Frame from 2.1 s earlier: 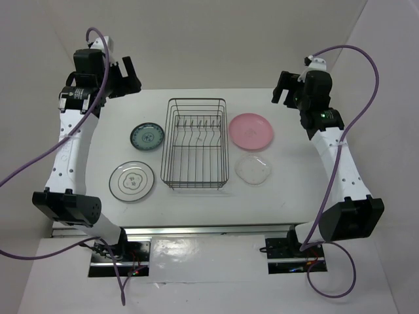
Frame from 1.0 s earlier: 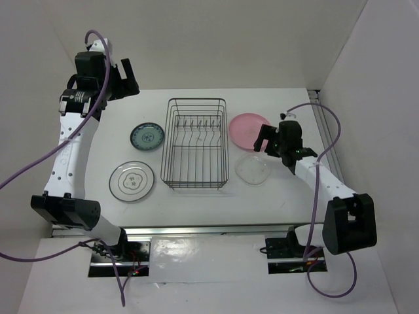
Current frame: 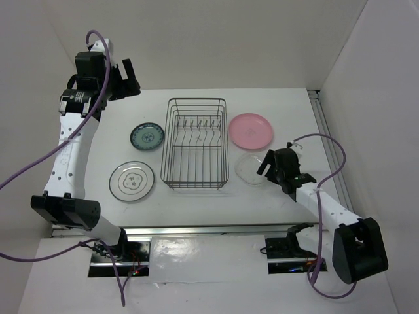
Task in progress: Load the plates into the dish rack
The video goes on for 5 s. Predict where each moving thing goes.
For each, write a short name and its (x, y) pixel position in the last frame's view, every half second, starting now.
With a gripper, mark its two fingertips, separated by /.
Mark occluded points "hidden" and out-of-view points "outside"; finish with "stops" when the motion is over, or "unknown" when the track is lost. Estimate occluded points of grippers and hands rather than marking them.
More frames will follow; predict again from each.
clear glass plate: (253, 169) (253, 169) (253, 169) (252, 169) (258, 169) (264, 168) (268, 159) hidden hidden hidden (196, 109)
robot's left gripper: (114, 89)/(138, 85) (115, 89)/(139, 85) (115, 89)/(139, 85) (113, 89)/(137, 84) (118, 93)/(141, 88) (122, 98)/(144, 93) (123, 98)/(145, 93) (123, 99)/(145, 93) (102, 101)/(123, 91) (95, 106)/(114, 94) (98, 106)/(116, 94)
robot's right gripper: (260, 169)/(276, 177) (261, 176)/(273, 183) (263, 175)/(270, 179) (265, 174)/(268, 176) (270, 170)/(270, 170) (280, 169)/(280, 169) (283, 152)/(283, 152) (263, 111)/(263, 111) (225, 104)/(225, 104) (209, 104)/(209, 104) (201, 110)/(201, 110)

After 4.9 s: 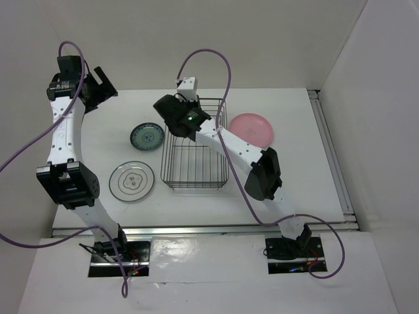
clear glass plate: (196, 109) (196, 109) (194, 109) (191, 109) (189, 110) (189, 111) (188, 112) (186, 113) (185, 114) hidden hidden
robot's left gripper: (97, 106)/(116, 94) (99, 105)/(117, 93) (100, 105)/(118, 92) (101, 104)/(120, 92) (103, 103)/(121, 91) (104, 103)/(122, 91) stops
robot's right gripper: (201, 109)/(201, 109) (202, 108)/(202, 108) (199, 111)/(199, 111) (198, 110)/(198, 110) (197, 109)/(197, 109) (196, 110)/(196, 110) (195, 111)/(195, 111) (193, 113)/(193, 113) (190, 114)/(191, 114) (188, 118)/(190, 118) (182, 119)/(191, 120)

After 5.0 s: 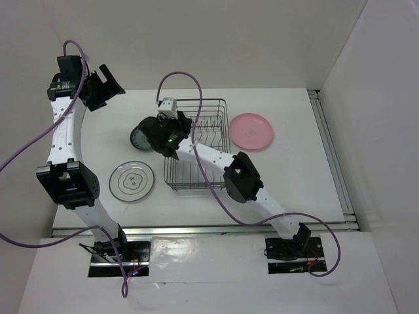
blue-green patterned plate: (147, 137) (147, 137) (147, 137) (147, 137) (147, 137) (147, 137) (151, 132) (145, 123) (134, 93) (142, 88) (150, 90)
robot's left gripper: (106, 103)/(124, 91) (106, 103)/(124, 91) (113, 120)/(128, 108) (121, 138)/(133, 125) (127, 143)/(137, 131) (132, 143)/(137, 137) (137, 140)/(137, 140) (130, 138)/(130, 138) (113, 105)/(113, 105) (125, 93)/(125, 93) (133, 96)/(133, 96)
robot's right gripper: (182, 119)/(191, 120) (176, 114)/(191, 114) (216, 80)/(238, 83) (224, 107)/(244, 106) (225, 105)/(245, 104) (230, 101)/(251, 102) (236, 99)/(256, 100) (237, 106)/(256, 108) (228, 109)/(245, 108) (199, 105)/(214, 95) (169, 105)/(182, 93)

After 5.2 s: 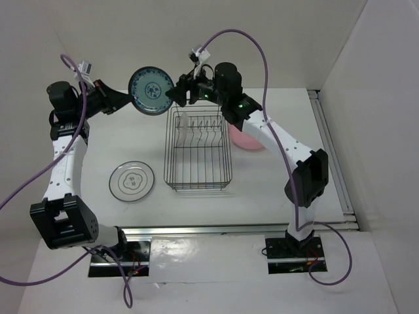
blue-green patterned plate: (151, 91) (152, 90) (166, 90) (190, 89) (225, 83) hidden hidden hidden hidden hidden hidden
robot's left gripper: (133, 96)/(133, 96) (134, 97)/(134, 97) (129, 97)/(139, 94) (126, 98)/(137, 93) (124, 110)/(133, 99) (122, 112)/(132, 100) (122, 112)/(132, 100) (123, 111)/(133, 100) stops
robot's right gripper: (165, 93)/(175, 85) (167, 88)/(168, 87) (175, 88)/(175, 88) (207, 81)/(207, 81) (239, 86)/(239, 86) (220, 112)/(220, 112) (212, 111)/(212, 111) (207, 113)/(207, 113) (206, 117)/(206, 117) (204, 119)/(204, 119) (202, 121)/(203, 121)

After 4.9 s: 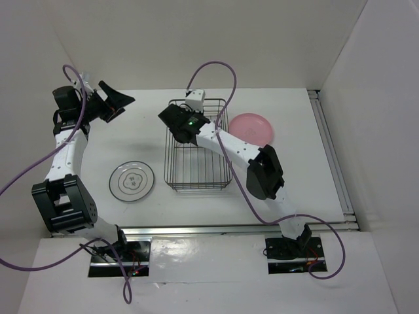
robot's left gripper: (124, 109)/(133, 98) (125, 109)/(134, 99) (125, 109)/(134, 99) (125, 108)/(134, 98) (122, 112)/(132, 100) (102, 129)/(116, 113) (112, 168)/(122, 150) (125, 199)/(134, 179) (127, 215)/(133, 194) (127, 214)/(131, 195) (129, 204)/(131, 187)
robot's right gripper: (202, 120)/(203, 121) (199, 121)/(204, 122) (193, 121)/(199, 122) (192, 118)/(200, 119) (192, 105)/(207, 106) (234, 89)/(260, 91) (227, 114)/(249, 112) (229, 116)/(250, 113) (228, 116)/(248, 114) stops

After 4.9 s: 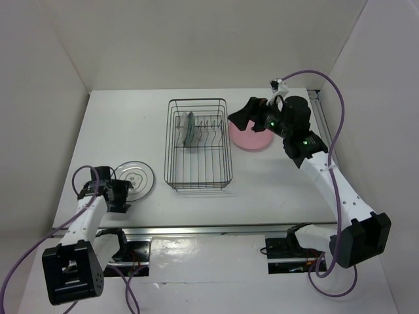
white plate with dark rim: (132, 181) (132, 179) (136, 168) (130, 154) (121, 135) (137, 93) (175, 98) (188, 103) (189, 101) (200, 93) (216, 94)
robot's left gripper: (128, 206)/(131, 188) (130, 200)/(131, 192) (129, 190)/(129, 190) (126, 172)/(126, 172) (110, 144)/(110, 144) (116, 99)/(116, 99) (156, 106)/(156, 106) (165, 108)/(165, 108) (162, 107)/(164, 107) (133, 105)/(151, 102) (120, 118)/(138, 108)
robot's right gripper: (230, 116)/(246, 115) (231, 116)/(247, 115) (231, 117)/(247, 115) (231, 118)/(247, 116) (230, 118)/(246, 115) (227, 110)/(242, 104) (217, 99)/(231, 88) (211, 100)/(215, 96) (209, 96)/(209, 96) (227, 92)/(227, 92) (229, 103)/(229, 103)

